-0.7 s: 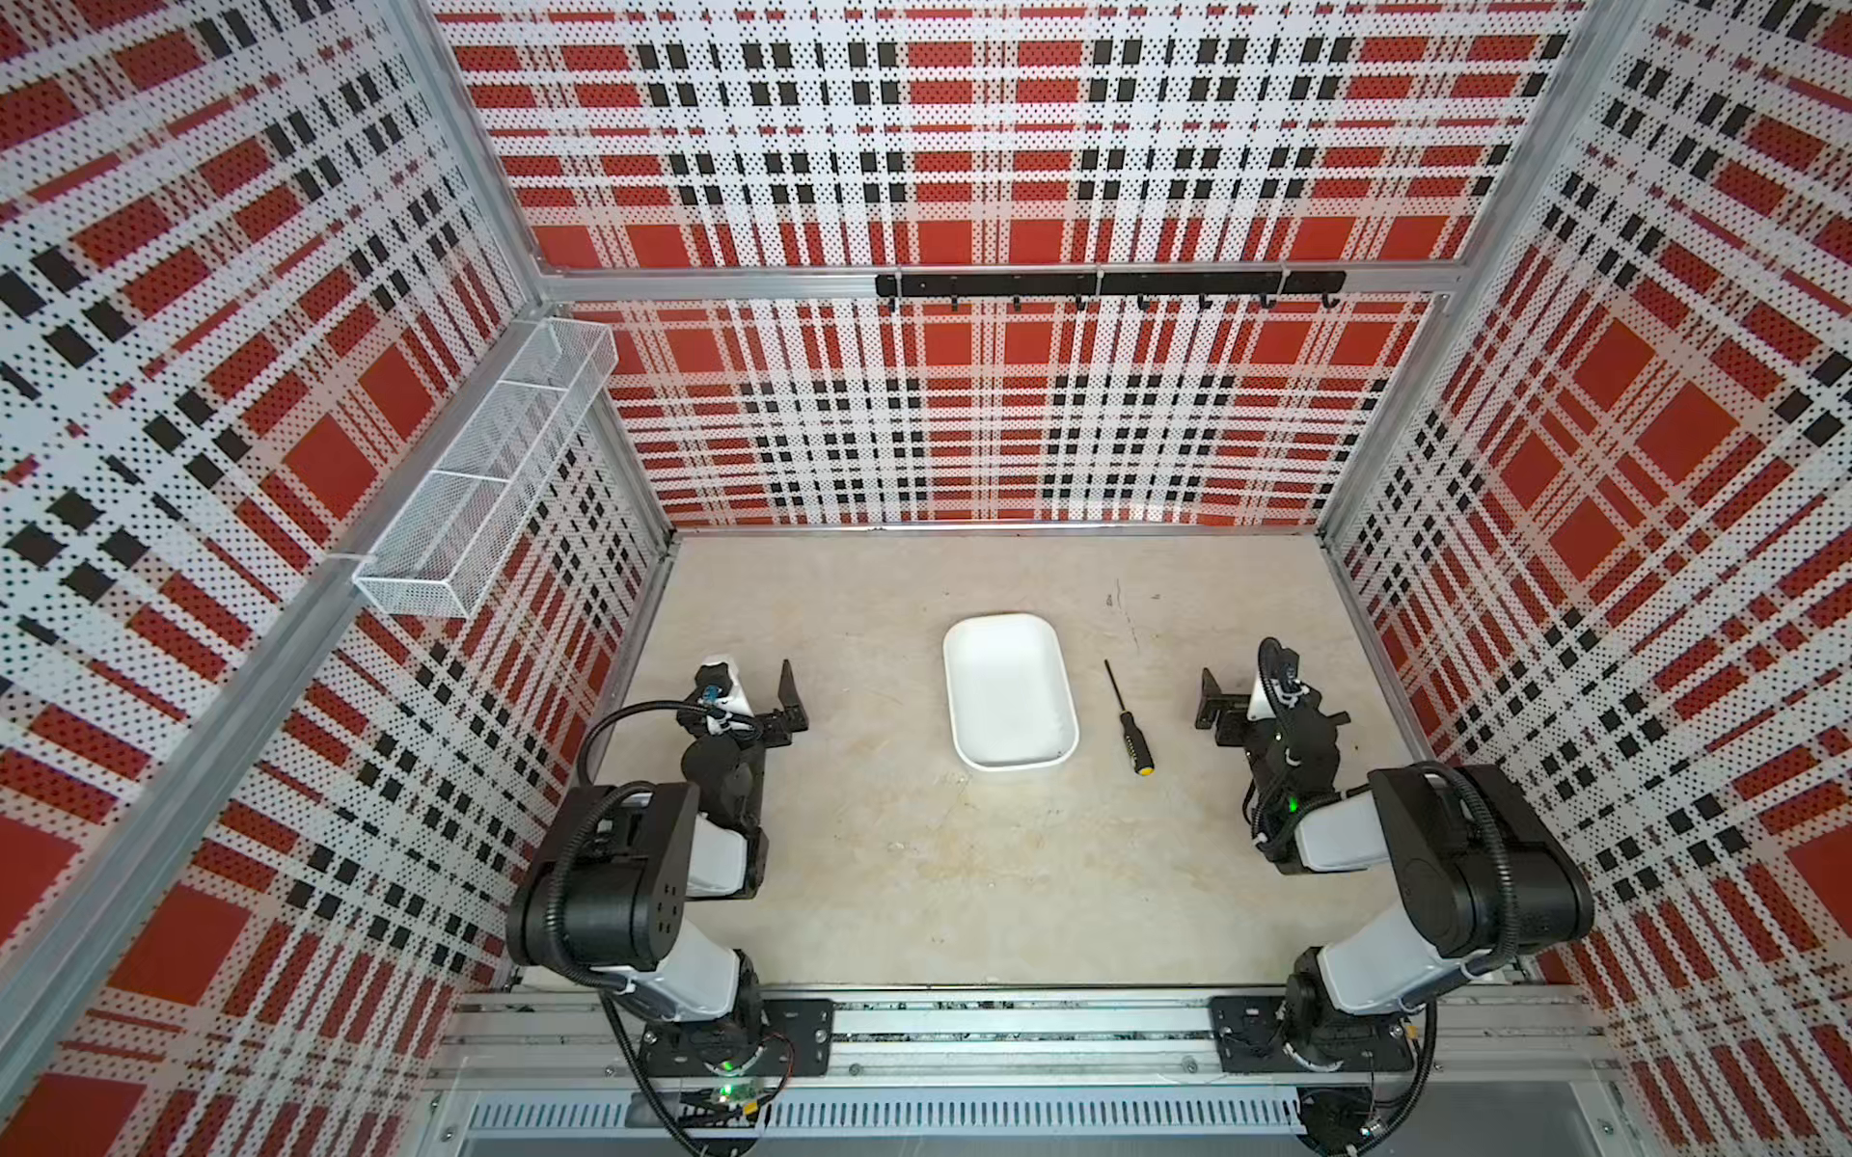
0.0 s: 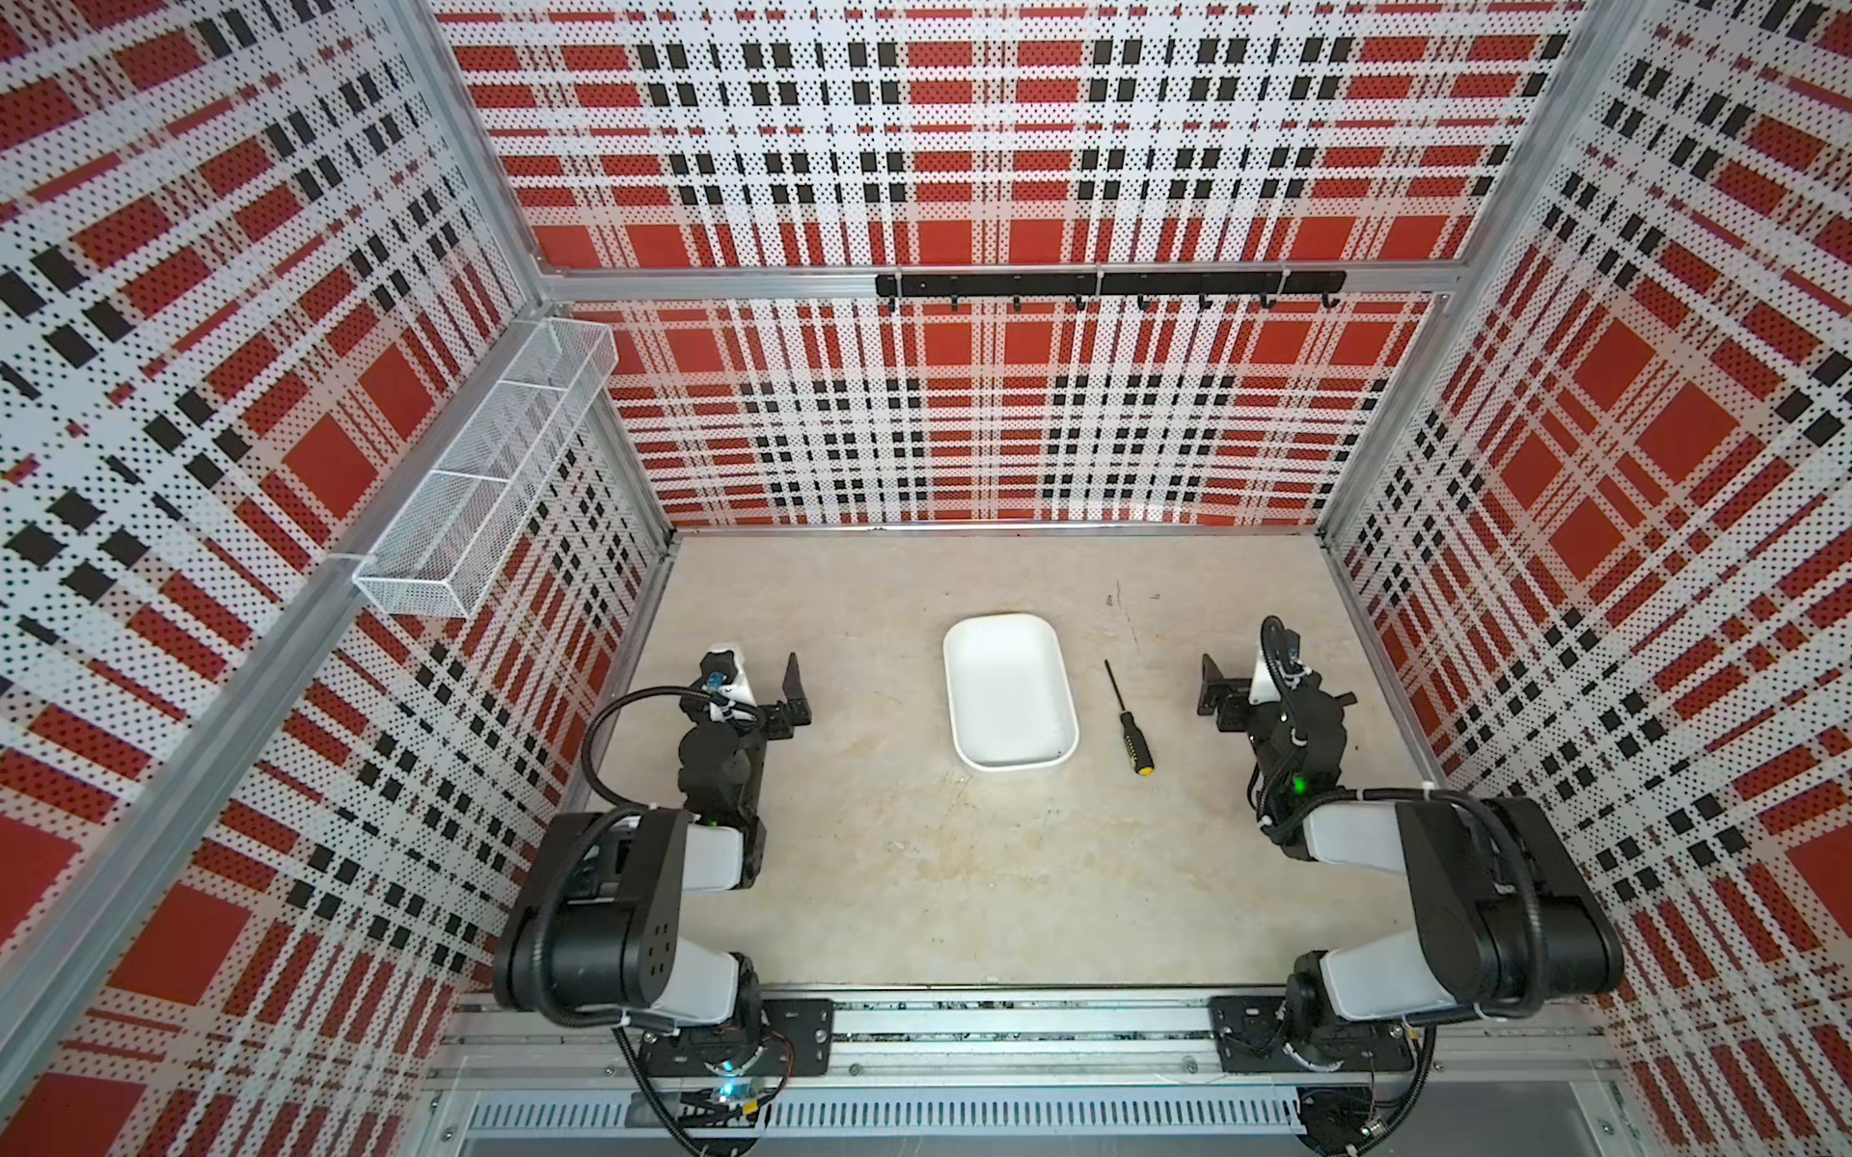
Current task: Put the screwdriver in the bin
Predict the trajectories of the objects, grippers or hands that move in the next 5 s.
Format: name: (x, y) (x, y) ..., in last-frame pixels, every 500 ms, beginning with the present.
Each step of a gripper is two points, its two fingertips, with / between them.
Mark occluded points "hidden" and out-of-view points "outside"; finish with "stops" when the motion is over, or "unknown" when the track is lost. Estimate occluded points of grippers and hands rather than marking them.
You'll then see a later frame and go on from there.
black and yellow screwdriver: (1129, 720) (1129, 720) (1129, 720) (1129, 720) (1129, 720) (1126, 720) (1137, 681) (1076, 637) (1043, 648) (1022, 674) (1004, 698)
left gripper: (793, 651)/(732, 648) (863, 634)/(807, 626) (909, 661)/(854, 650) (936, 691)/(888, 680) (943, 704)/(897, 690) stops
right gripper: (1204, 654)/(1268, 648) (1151, 661)/(1200, 650) (1110, 706)/(1147, 688) (1109, 736)/(1144, 718) (1116, 743)/(1151, 730) (1124, 743)/(1147, 736) (1133, 706)/(1155, 701) (1068, 669)/(1091, 664) (1034, 681)/(1056, 676) (1013, 705)/(1035, 701) (995, 727)/(1016, 724)

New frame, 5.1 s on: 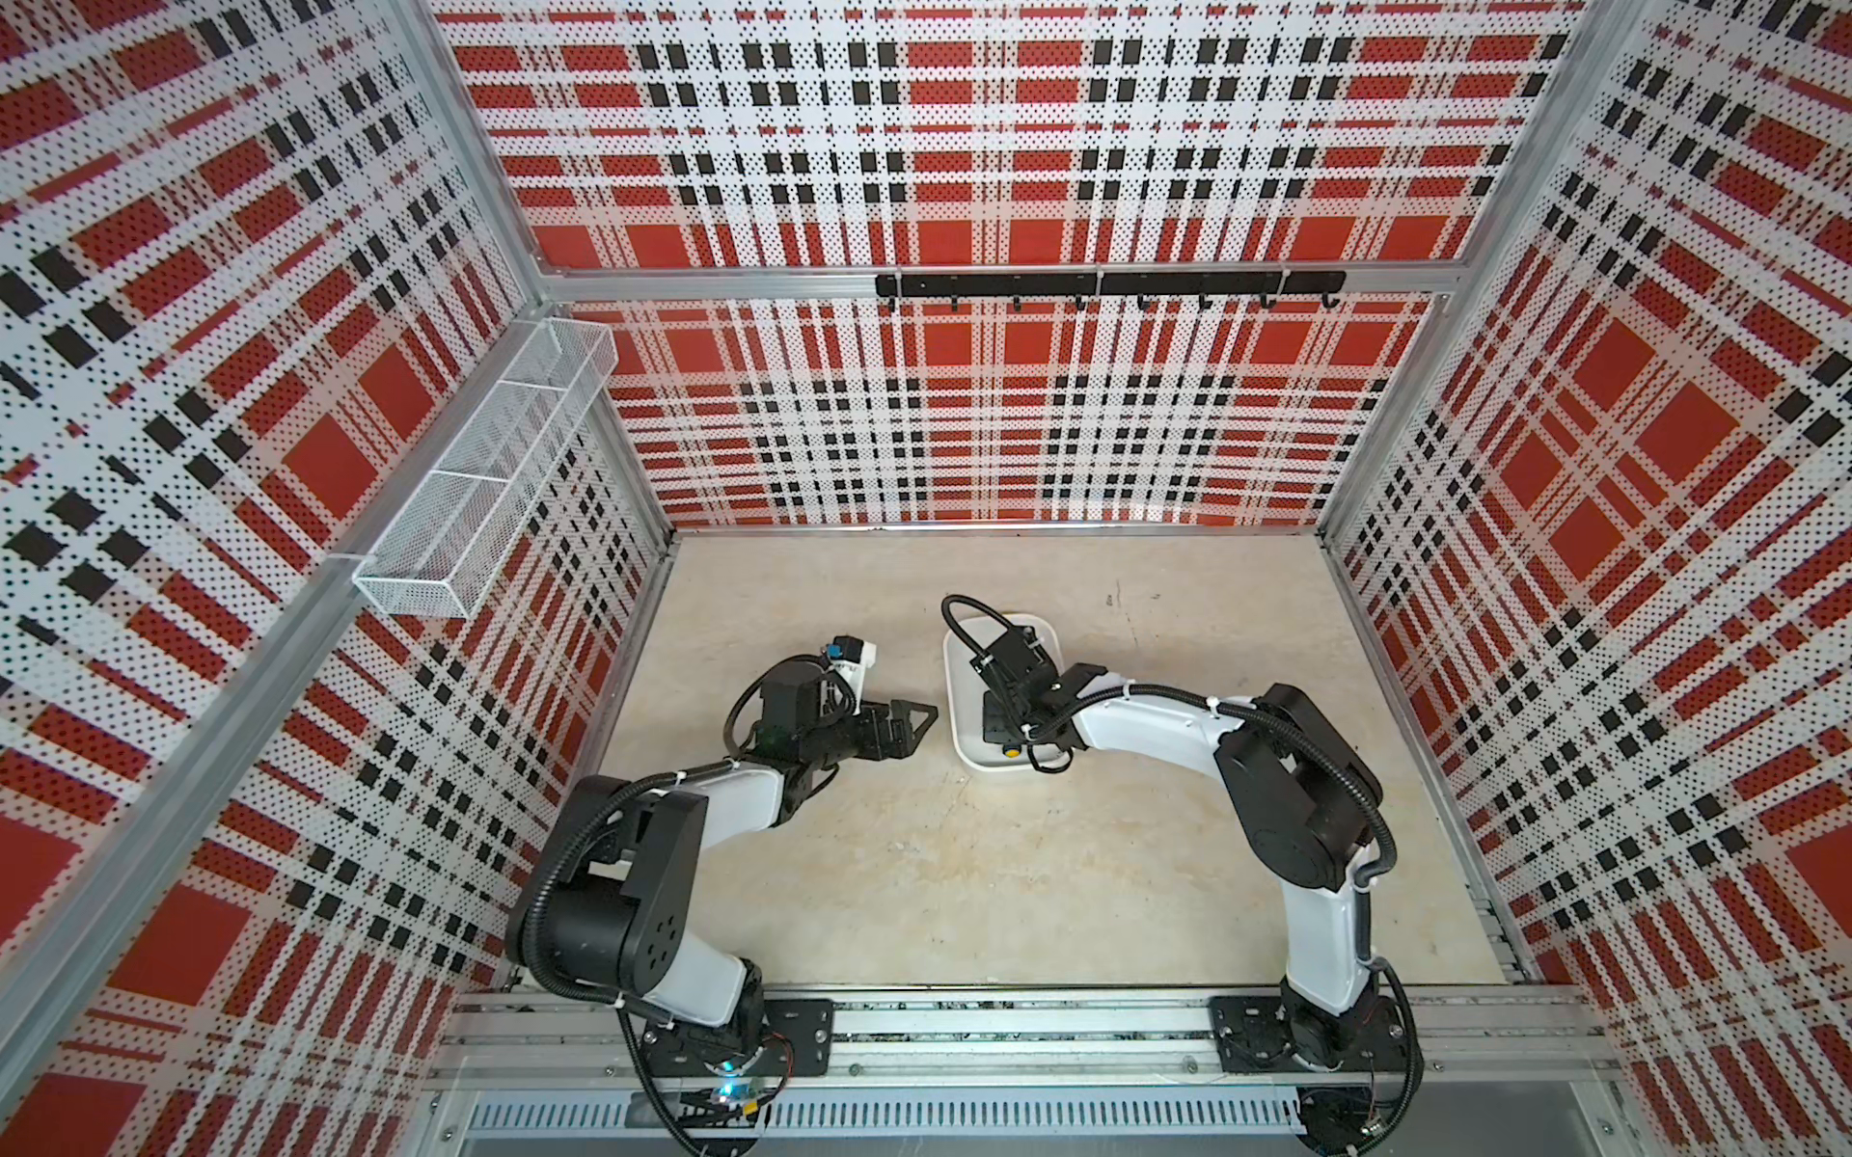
left gripper: (937, 709)/(894, 697) (935, 709)/(891, 697) (935, 703)/(888, 691) (920, 674)/(865, 665) (855, 676)/(791, 674) (803, 673)/(732, 678) (770, 662)/(695, 674) (772, 664)/(702, 670) (776, 662)/(711, 664) stops
right gripper: (995, 729)/(1016, 726) (995, 732)/(1016, 729) (990, 732)/(1024, 729) (1045, 694)/(1088, 688) (1193, 698)/(1250, 705) (1272, 698)/(1338, 710) (1247, 691)/(1311, 697) (1244, 682)/(1305, 688) (1241, 670)/(1304, 675) (1236, 659)/(1302, 662) (1227, 659)/(1293, 662)

